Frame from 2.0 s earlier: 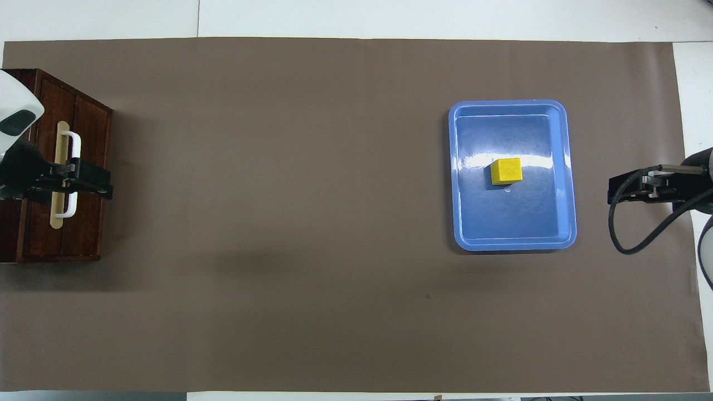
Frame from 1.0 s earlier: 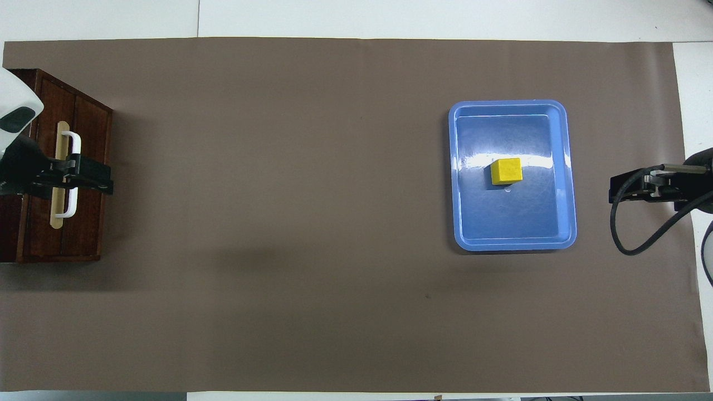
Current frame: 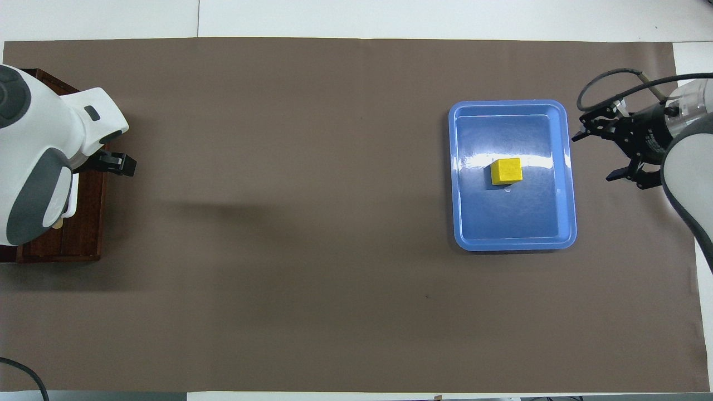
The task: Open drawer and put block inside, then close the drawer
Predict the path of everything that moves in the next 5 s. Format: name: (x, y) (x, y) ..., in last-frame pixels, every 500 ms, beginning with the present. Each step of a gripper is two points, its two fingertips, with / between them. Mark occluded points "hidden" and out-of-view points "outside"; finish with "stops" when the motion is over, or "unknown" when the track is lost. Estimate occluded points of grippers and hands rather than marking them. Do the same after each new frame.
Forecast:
yellow block: (506, 170) (506, 170) (506, 170) (506, 170) (506, 170) (506, 170) (506, 171) (506, 173) (506, 174) (506, 162) (478, 144)
wooden drawer with white handle: (47, 169) (47, 169) (48, 169) (51, 169) (68, 170) (92, 170) stops
robot's left gripper: (118, 168)/(61, 156) (126, 167)/(74, 155) (116, 172)/(65, 161) (123, 175)/(74, 166) (163, 168)/(116, 163) (216, 167)/(171, 167) (219, 168)/(174, 168) (210, 165)/(163, 166) (203, 160)/(154, 163) (213, 152)/(161, 164) (216, 141)/(169, 169)
robot's right gripper: (607, 172)/(576, 136) (554, 152)/(543, 111) (537, 166)/(533, 128) (524, 179)/(520, 142) (521, 181)/(517, 145) (518, 186)/(514, 151) (514, 190)/(511, 155) (512, 188)/(510, 161) (511, 185)/(509, 163) (512, 177)/(509, 155) (471, 153)/(468, 128)

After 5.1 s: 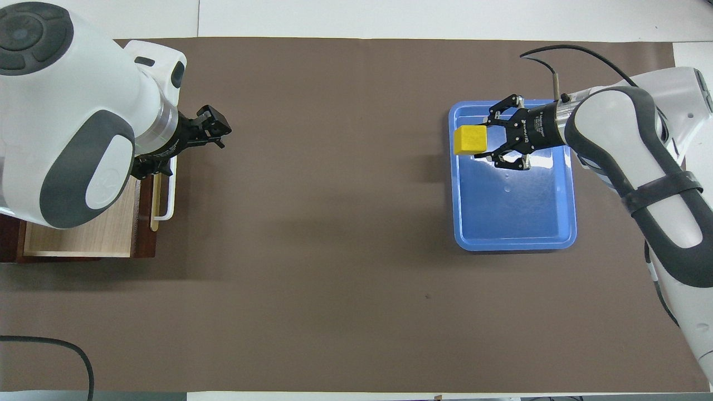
yellow block: (470, 139) (386, 145) (377, 143) (369, 143) (367, 144) (367, 144) (366, 144) (350, 142) (308, 130) (266, 118) (216, 120)
robot's left gripper: (216, 138)/(174, 173) (220, 122)/(206, 175) (273, 123)/(276, 173) (322, 118)/(324, 164) (342, 121)/(345, 166) (352, 125)/(354, 171) (356, 128)/(357, 169) (354, 132)/(355, 159) (349, 130)/(351, 156) (257, 100)/(259, 130) (141, 98)/(139, 128)
robot's right gripper: (457, 152)/(455, 127) (397, 160)/(395, 135) (381, 158)/(380, 133) (375, 160)/(374, 134) (375, 160)/(374, 134) (374, 159)/(374, 133) (373, 160)/(373, 135) (372, 162)/(371, 136) (380, 163)/(380, 121) (382, 163)/(382, 120) (385, 162)/(386, 120)

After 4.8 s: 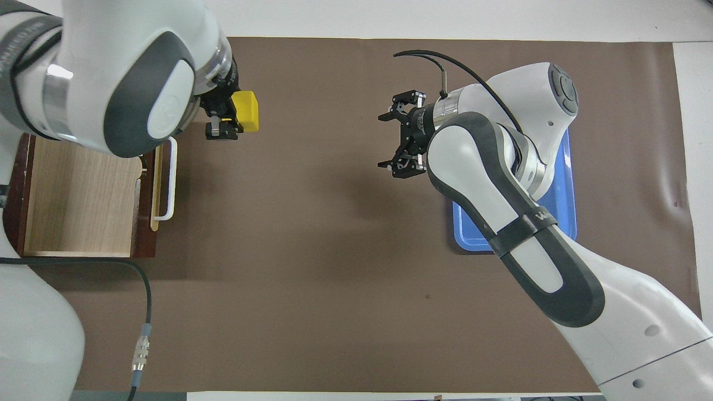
yellow block: (243, 111) (182, 131) (121, 151) (100, 169) (102, 174) (98, 175) (98, 177) (94, 178) (81, 176) hidden hidden
wooden drawer with white handle: (96, 170) (96, 170) (96, 170) (96, 170) (96, 170) (96, 170) (96, 170) (93, 170) (83, 168) (63, 166) (50, 167)
robot's left gripper: (192, 93)/(192, 124) (95, 105)/(92, 135) (94, 143)/(92, 171) (99, 157)/(97, 184) (92, 150)/(90, 190) (144, 135)/(142, 185) (167, 154)/(162, 200) (149, 149)/(145, 195) (134, 146)/(130, 192) (78, 142)/(72, 189) (59, 142)/(50, 188)
robot's right gripper: (383, 164)/(383, 121) (400, 159)/(399, 116) (451, 163)/(437, 120) (550, 173)/(510, 142) (639, 192)/(579, 175) (663, 197)/(601, 192) (671, 194)/(609, 196) (671, 195)/(609, 197) stops

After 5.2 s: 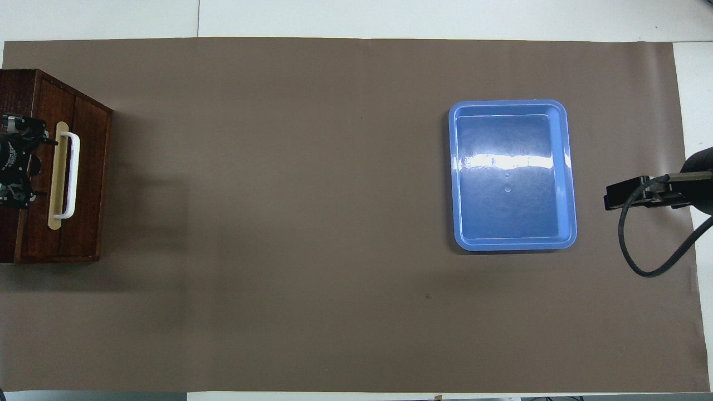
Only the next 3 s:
robot's left gripper: (47, 143)/(37, 190) (42, 144)/(31, 190) (70, 146)/(50, 192) (100, 159)/(65, 203) (103, 186)/(46, 211) (112, 199)/(52, 208) (109, 201)/(49, 206)

